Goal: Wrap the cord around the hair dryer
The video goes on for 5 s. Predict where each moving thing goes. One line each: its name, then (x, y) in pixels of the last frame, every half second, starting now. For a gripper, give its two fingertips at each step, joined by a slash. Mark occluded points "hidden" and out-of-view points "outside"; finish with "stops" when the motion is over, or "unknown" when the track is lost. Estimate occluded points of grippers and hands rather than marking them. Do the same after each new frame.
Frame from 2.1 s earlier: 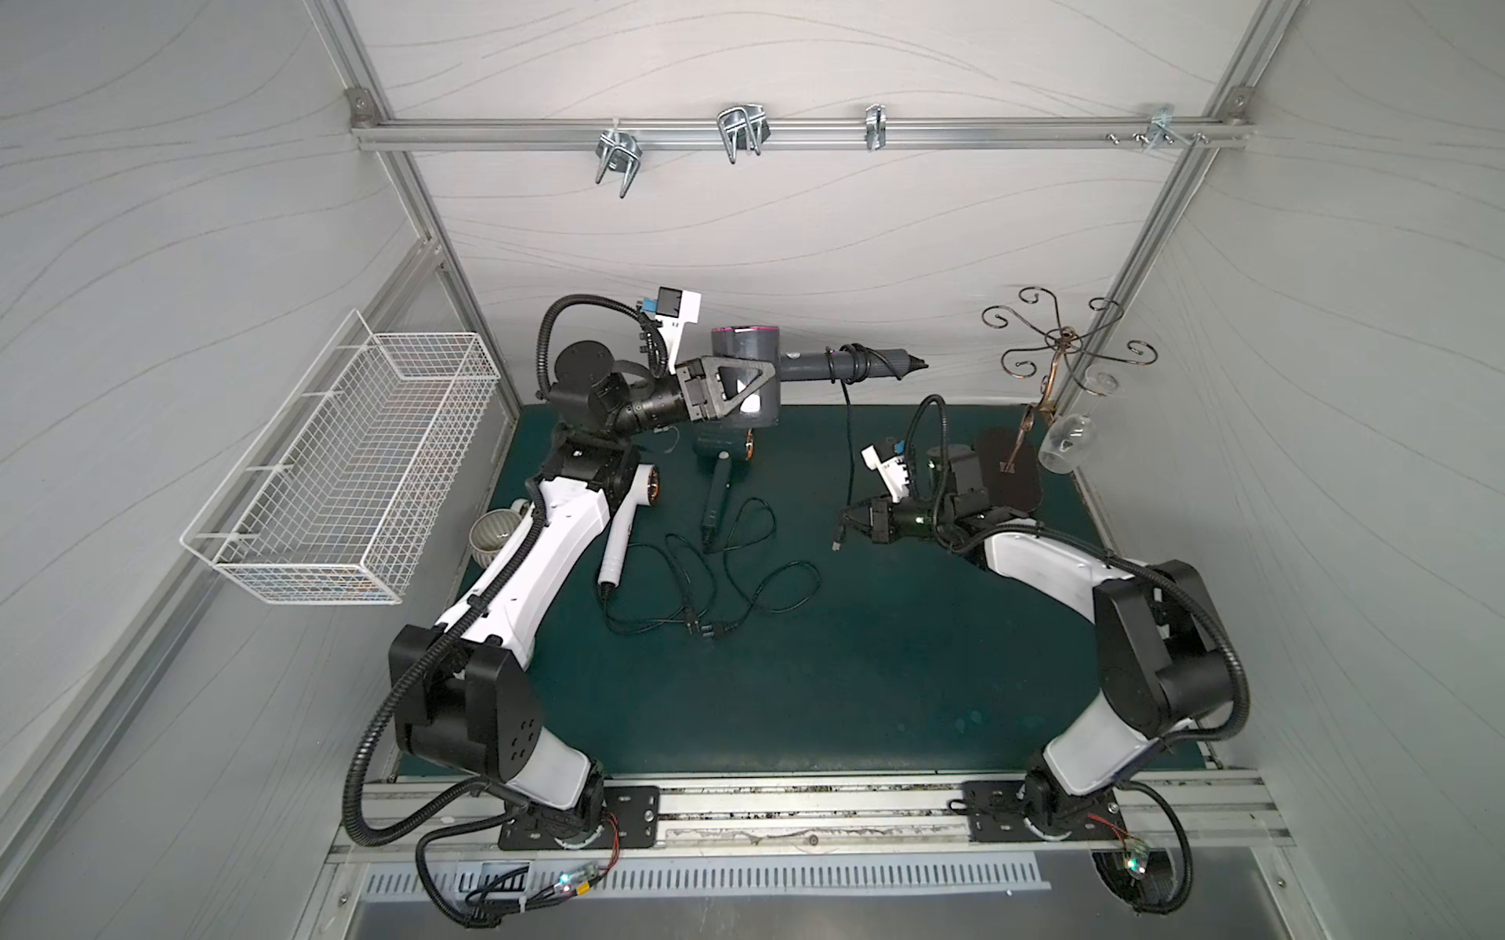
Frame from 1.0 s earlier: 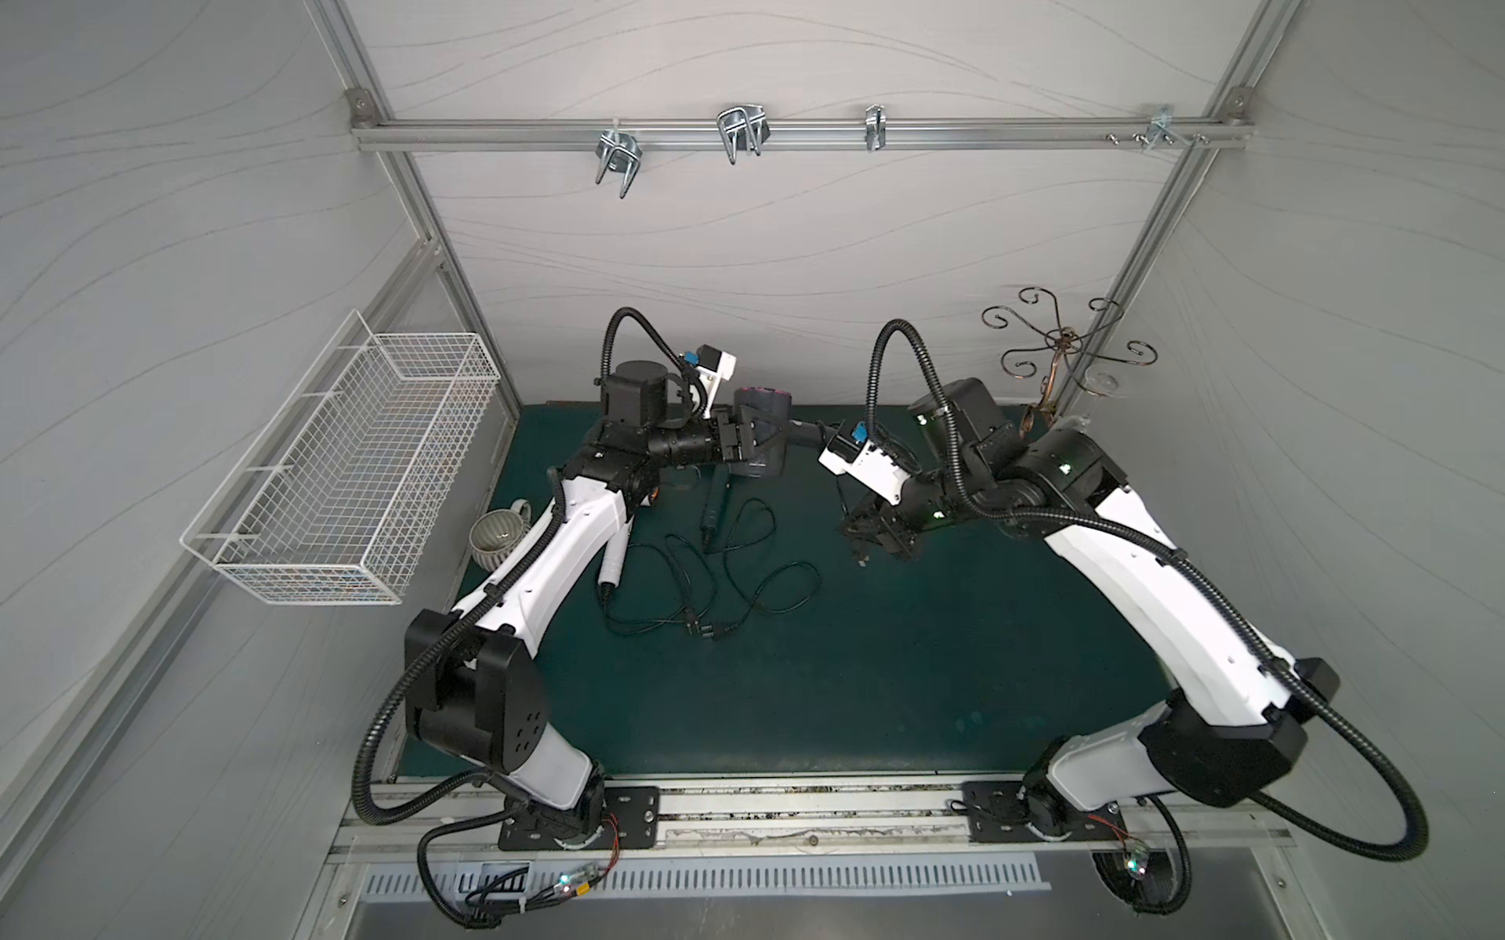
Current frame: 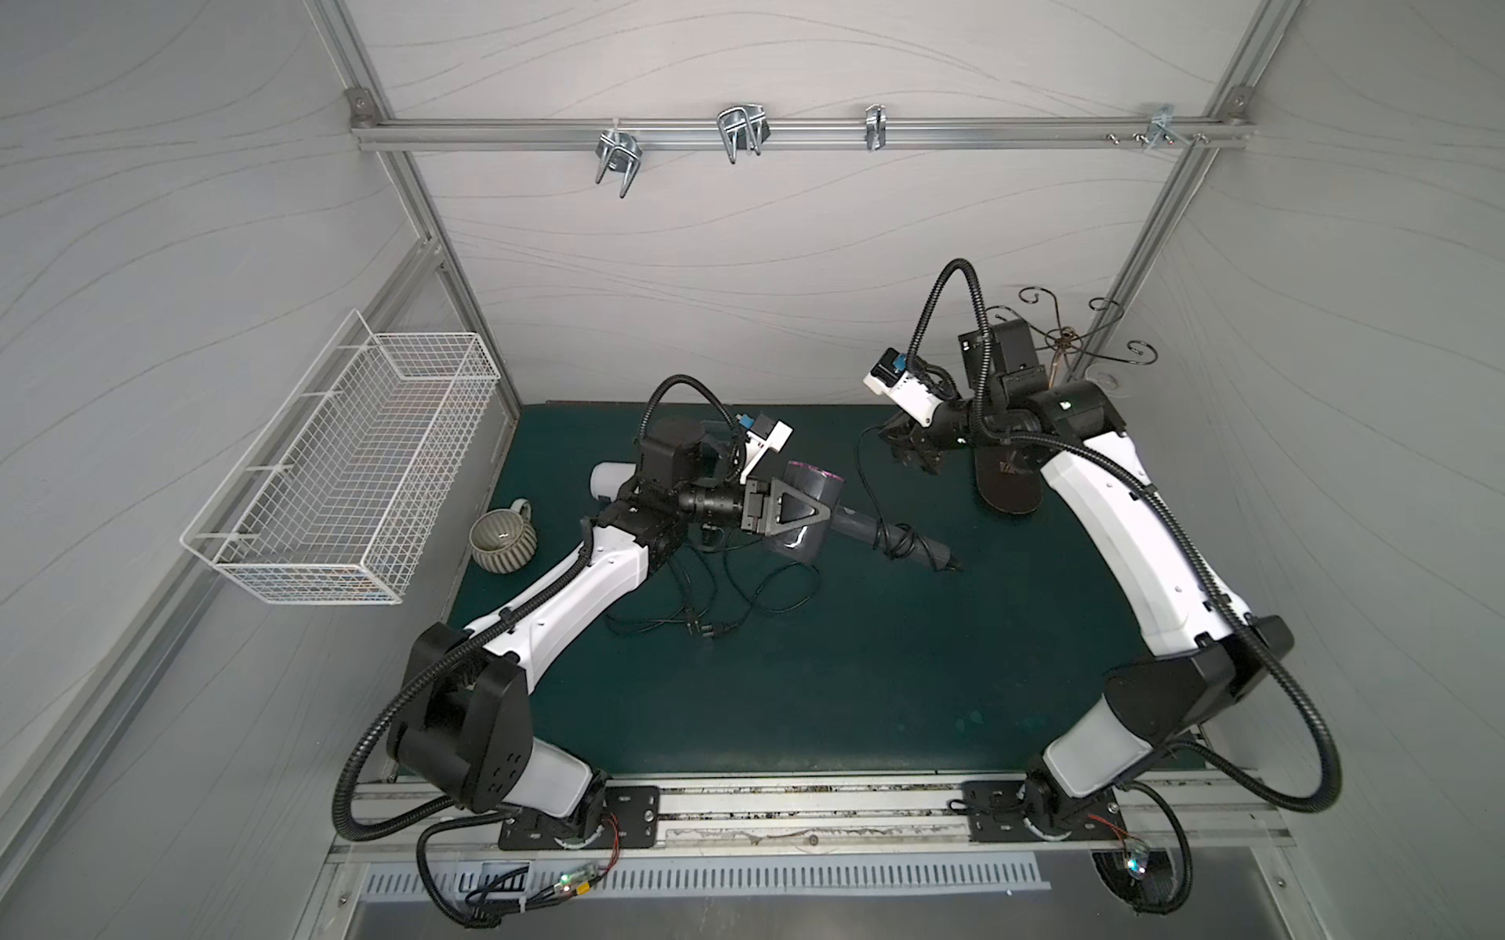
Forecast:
dark grey hair dryer: (837, 522) (851, 479) (835, 423) (825, 390) (813, 389) (798, 416) (804, 474) (803, 512) (797, 533) (800, 540) (804, 546)
black power cord with plug: (889, 510) (908, 477) (903, 442) (901, 416) (885, 418) (864, 451) (868, 490) (859, 527) (849, 552) (852, 560) (855, 567)
left gripper: (830, 512)/(814, 512) (832, 472)/(816, 479) (814, 416)/(802, 428) (799, 388)/(788, 402) (783, 388)/(774, 402) (783, 414)/(774, 426) (793, 469)/(784, 478) (796, 504)/(784, 512) (790, 519)/(776, 531) (793, 521)/(776, 540) (797, 524)/(776, 548)
right gripper: (880, 432)/(884, 442) (872, 425)/(877, 435) (896, 446)/(898, 456) (896, 456)/(898, 465) (886, 471)/(888, 481) (871, 490)/(873, 499) (876, 501)/(881, 510) (861, 526)/(868, 535) (854, 545)/(861, 552) stops

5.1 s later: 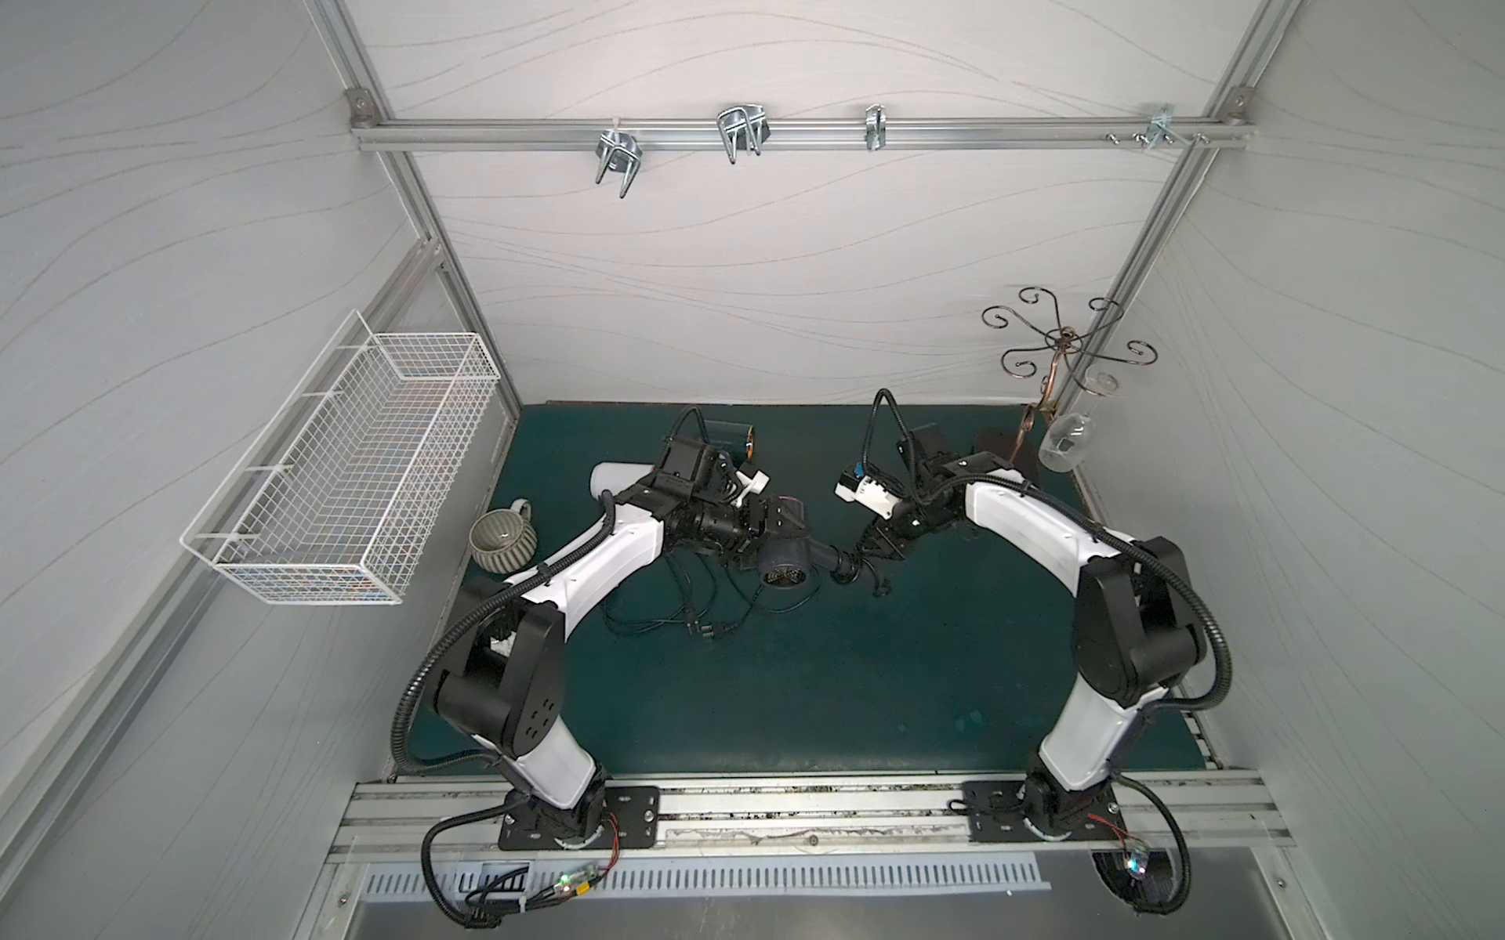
black power cord with plug: (856, 569) (864, 577) (872, 577) (876, 569) (879, 562) stops
right gripper: (854, 552)/(861, 559) (855, 555)/(863, 562) (857, 554)/(868, 562) (860, 545)/(875, 562) (862, 527)/(883, 560) (873, 518)/(891, 556) (880, 515)/(895, 555) (887, 517)/(897, 553) (893, 526)/(899, 555) (899, 536)/(904, 560) (901, 538)/(906, 562)

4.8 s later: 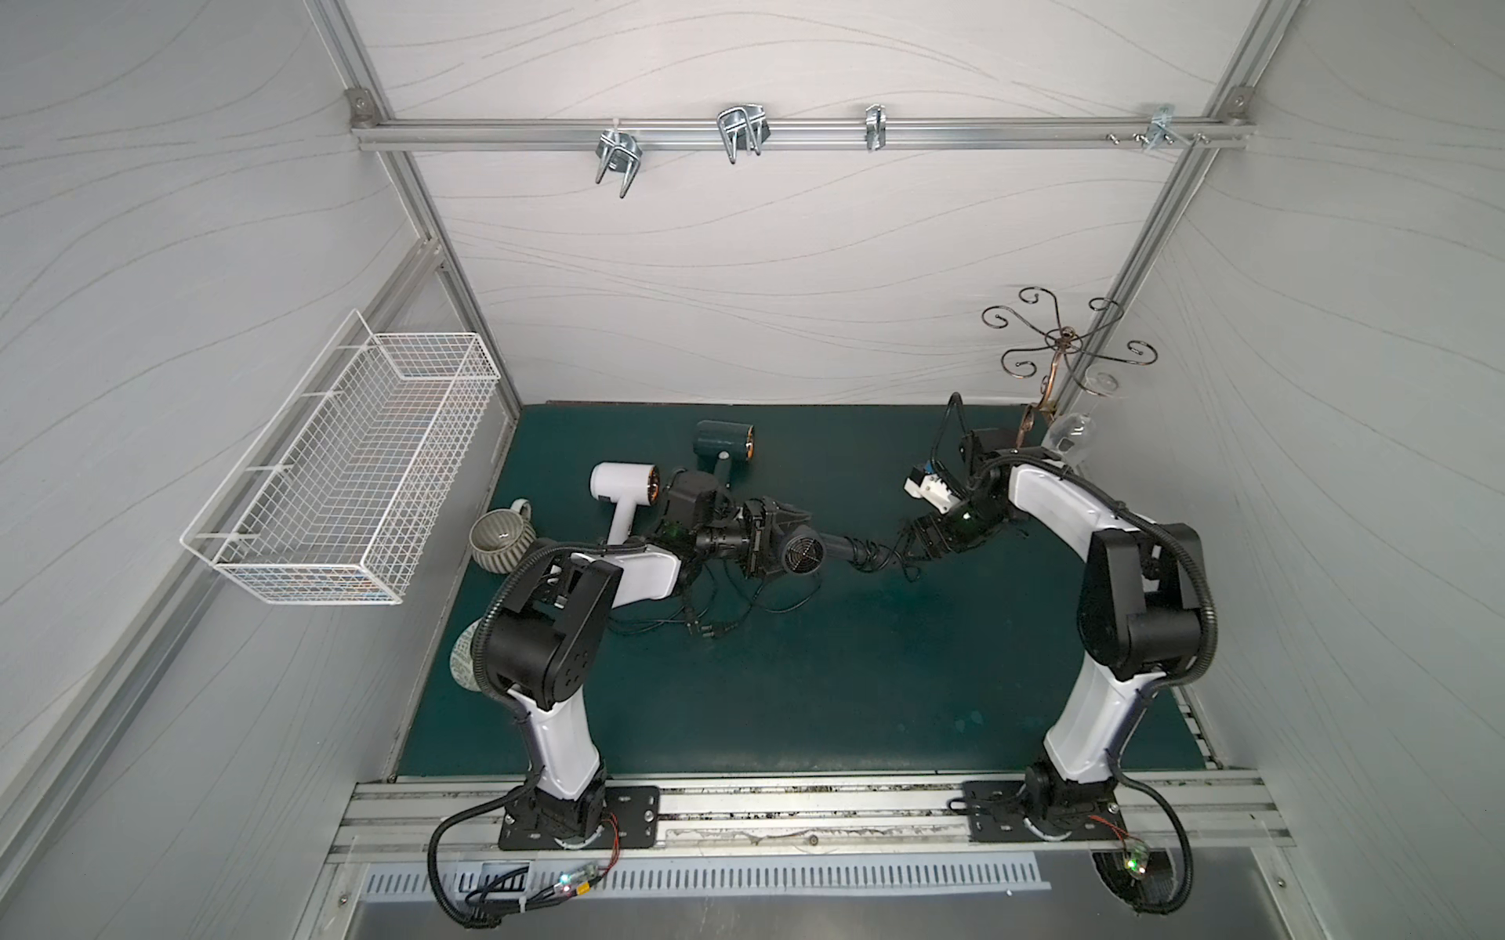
dark grey hair dryer: (825, 545) (825, 543) (825, 543) (825, 539) (823, 536) (817, 499) (817, 479) (822, 460) (823, 449) stops
black power cord with plug: (884, 557) (884, 555) (880, 555) (880, 553) (892, 558) (883, 508) (882, 486) (884, 458) (886, 443) (887, 433) (886, 423)
left gripper: (807, 515)/(795, 564) (807, 513)/(795, 562) (807, 512)/(795, 560) (807, 508)/(793, 557) (807, 506)/(793, 555) (794, 471)/(786, 520) (792, 451)/(787, 501) (791, 434)/(791, 483) (789, 423)/(793, 472) stops
right gripper: (901, 538)/(905, 562) (903, 538)/(907, 562) (891, 559)/(900, 577) (887, 552)/(896, 572) (887, 530)/(900, 559) (919, 539)/(941, 569) (918, 539)/(944, 573) (894, 517)/(922, 556) (888, 490)/(913, 529) (884, 462)/(904, 501) (878, 456)/(897, 494)

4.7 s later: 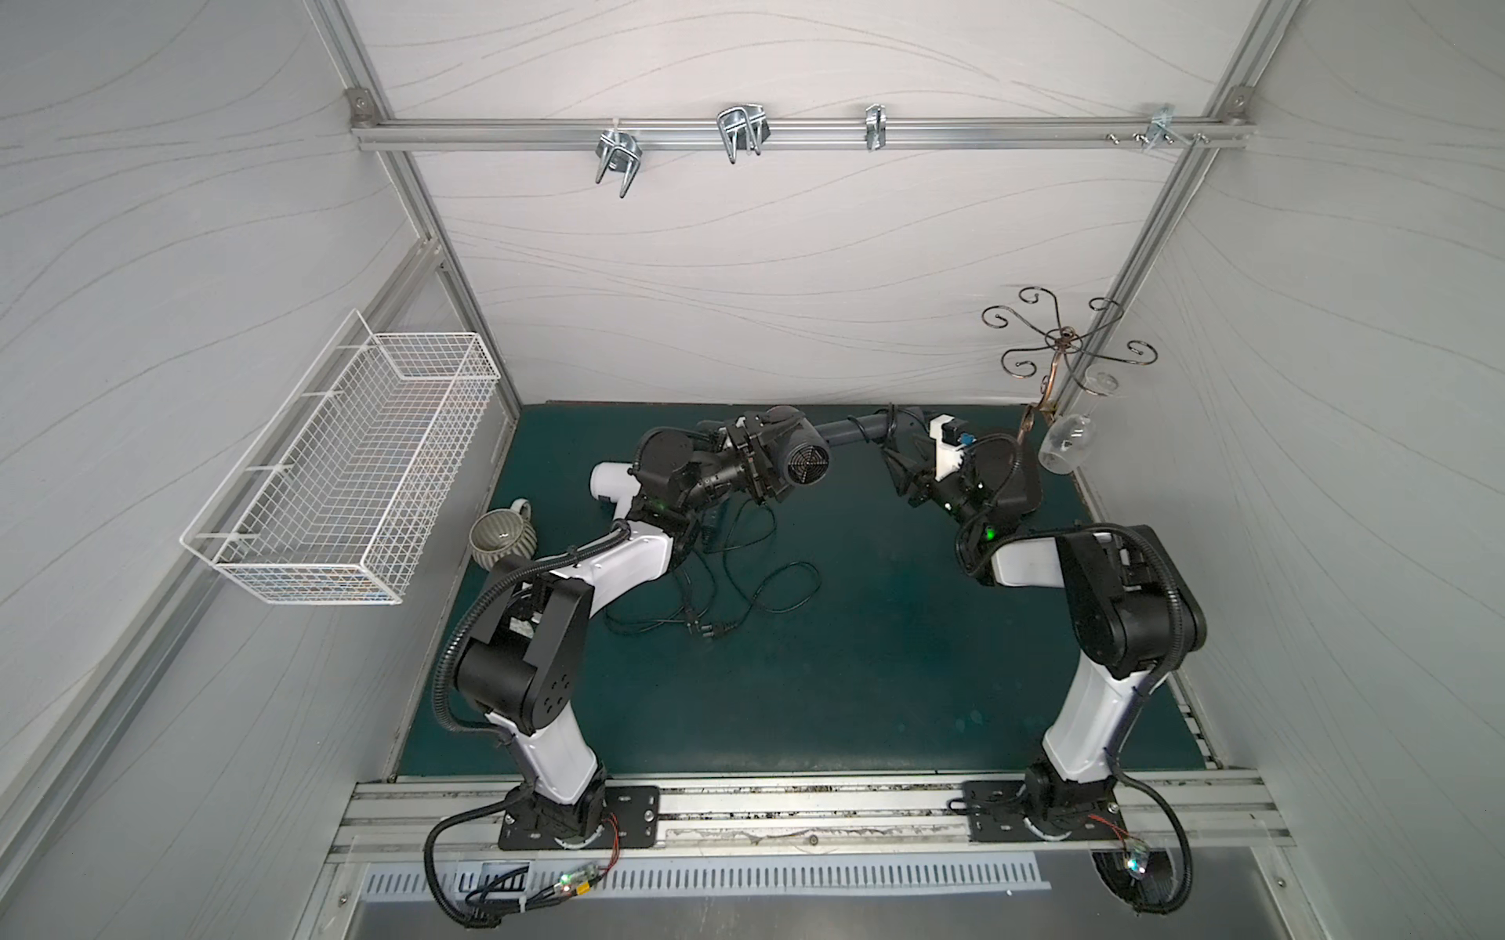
dark grey hair dryer: (823, 439) (823, 437) (826, 438) (832, 460) (834, 474) (831, 473) (827, 455) (814, 450) (804, 442) (804, 479) (797, 528)
black power cord with plug: (887, 430) (885, 420) (891, 418) (902, 453) (906, 475) (904, 471) (899, 462) (890, 467) (883, 465) (876, 510) (866, 547)
left gripper: (788, 418)/(793, 468) (786, 417)/(794, 465) (787, 419)/(796, 466) (794, 439)/(796, 482) (799, 452)/(794, 493) (797, 449)/(793, 491) (794, 436)/(791, 478) (781, 429)/(781, 467) (774, 423)/(773, 462) (785, 458)/(779, 492) (780, 505)/(769, 544)
right gripper: (882, 454)/(901, 491) (876, 458)/(895, 496) (904, 462)/(923, 501) (917, 472)/(941, 511) (911, 478)/(937, 513) (902, 473)/(922, 503) (894, 498)/(904, 511) (893, 524)/(900, 535) (889, 527)/(897, 539) (879, 556)/(888, 568) (872, 549)/(880, 560)

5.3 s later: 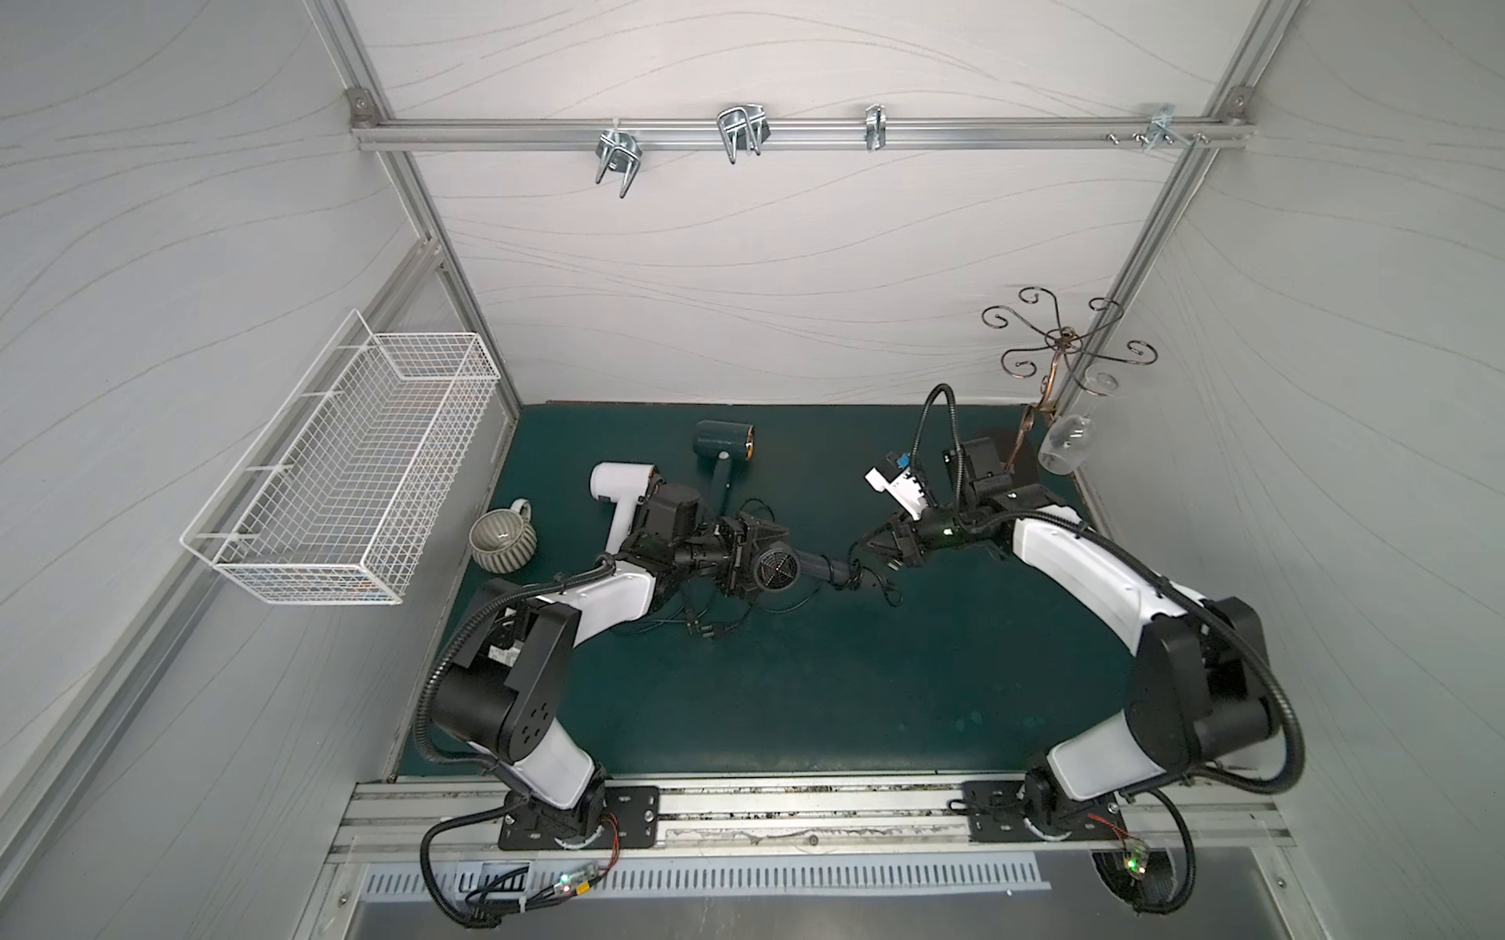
dark grey hair dryer: (797, 562) (804, 576) (807, 578) (811, 578) (815, 578) (819, 579) (825, 580) (829, 578) (833, 563) (837, 516) (832, 492)
black power cord with plug: (861, 573) (861, 585) (861, 585) (865, 584) (868, 582) (871, 580) (876, 580) (879, 580) (891, 580) (903, 534) (905, 507)
left gripper: (783, 533)/(771, 578) (788, 548)/(776, 599) (788, 548)/(779, 602) (791, 548)/(783, 603) (793, 548)/(786, 604) (799, 548)/(792, 605) (805, 551)/(798, 606) (807, 549)/(800, 603) (812, 533)/(805, 589) (810, 486)/(806, 542) (803, 464)/(801, 519)
right gripper: (854, 545)/(861, 555) (839, 564)/(849, 573) (838, 564)/(847, 573) (840, 564)/(851, 573) (843, 557)/(856, 572) (849, 544)/(864, 570) (865, 538)/(876, 569) (887, 537)/(892, 566) (900, 529)/(906, 555) (932, 523)/(942, 540) (924, 531)/(938, 553)

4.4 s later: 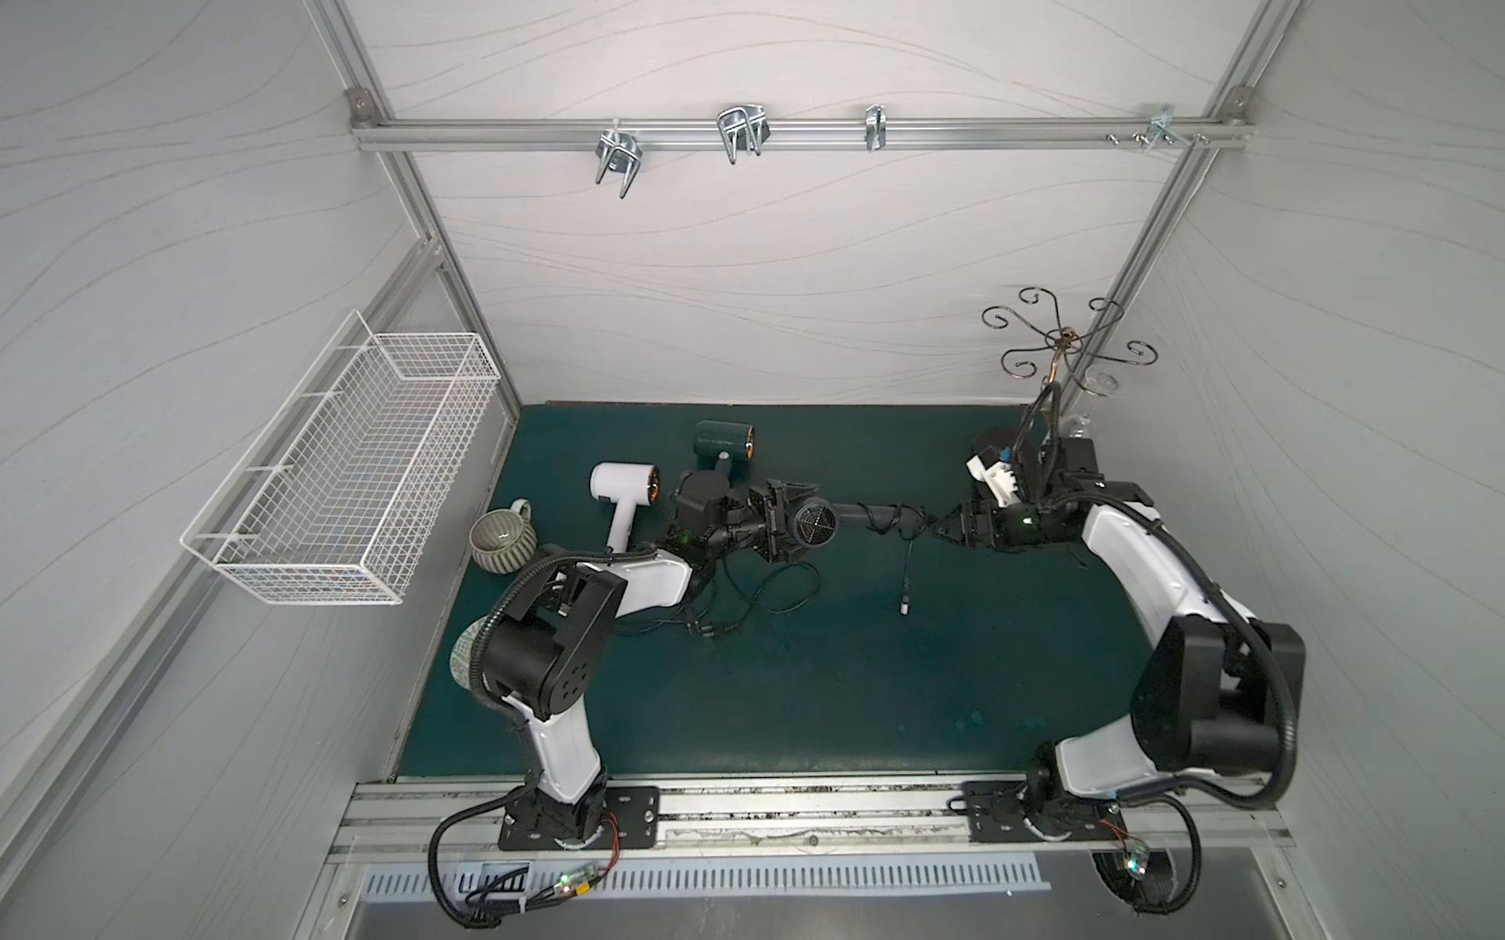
dark grey hair dryer: (837, 519) (833, 495) (828, 471) (824, 455) (823, 450) (807, 429) (798, 412) (810, 468) (826, 539) (844, 533) (844, 485)
black power cord with plug: (903, 538) (905, 510) (907, 483) (908, 459) (908, 449) (899, 429) (883, 422) (875, 485) (880, 545) (894, 530) (893, 509)
left gripper: (811, 489)/(807, 545) (804, 467)/(802, 522) (796, 444)/(797, 499) (791, 429)/(794, 482) (790, 424)/(793, 476) (774, 405)/(779, 456) (769, 392)/(773, 438) (793, 448)/(783, 483) (820, 525)/(801, 539) (835, 528)/(818, 530) (829, 475)/(815, 485)
right gripper: (934, 522)/(943, 538) (925, 530)/(938, 551) (917, 538)/(934, 564) (915, 510)/(932, 537) (925, 477)/(939, 500) (930, 475)/(942, 493) (907, 511)/(918, 526) (884, 529)/(895, 542) (870, 492)/(878, 503) (847, 487)/(854, 495) (880, 501)/(885, 511)

